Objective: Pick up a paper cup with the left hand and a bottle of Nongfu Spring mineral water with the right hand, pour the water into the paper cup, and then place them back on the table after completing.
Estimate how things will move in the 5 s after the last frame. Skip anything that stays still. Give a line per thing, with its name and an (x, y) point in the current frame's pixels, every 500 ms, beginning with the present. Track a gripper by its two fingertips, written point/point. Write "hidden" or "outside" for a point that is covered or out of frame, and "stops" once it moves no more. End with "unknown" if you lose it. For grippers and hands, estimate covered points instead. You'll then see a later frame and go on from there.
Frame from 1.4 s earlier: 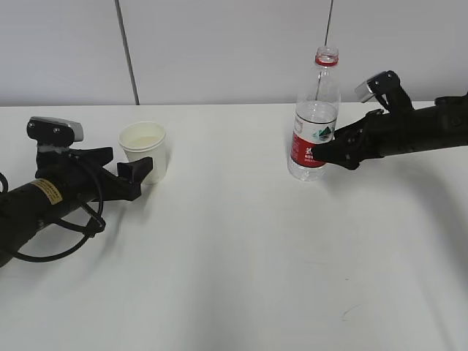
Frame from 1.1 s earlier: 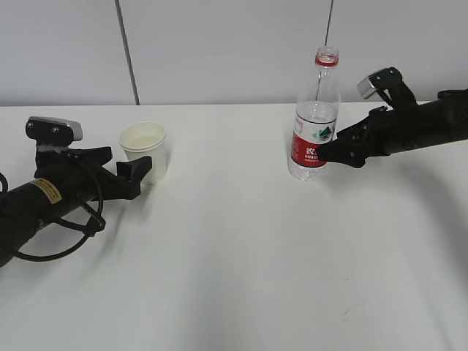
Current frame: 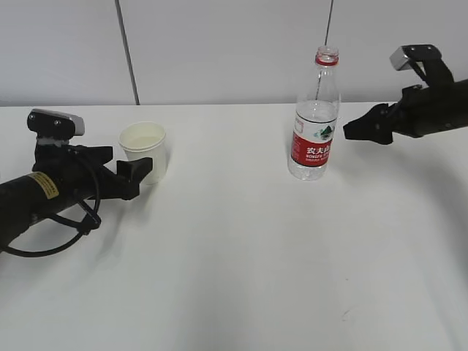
robot's left gripper: (119, 155)/(146, 163) (98, 146)/(128, 152) (41, 152)/(78, 151) outside/(29, 174) outside outside outside stops
robot's right gripper: (350, 134)/(370, 126) (367, 108)/(388, 101) (382, 72)/(407, 63) (391, 49)/(418, 43) (393, 45)/(420, 43) (393, 45)/(420, 43) (393, 45)/(420, 43) (393, 45)/(420, 43) (393, 43)/(421, 41) (393, 43)/(421, 41) (405, 39)/(435, 38)

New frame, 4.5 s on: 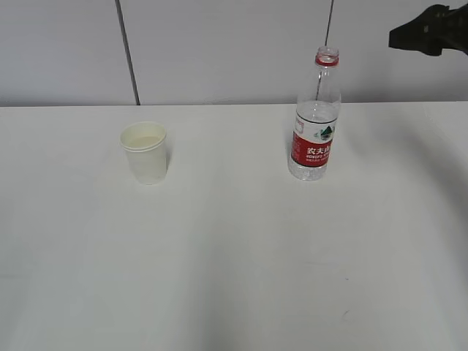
robot's right gripper: (393, 43)/(421, 41) (404, 39)/(434, 38) (418, 39)/(452, 37) (422, 50)/(461, 44) (445, 48)/outside outside outside stops

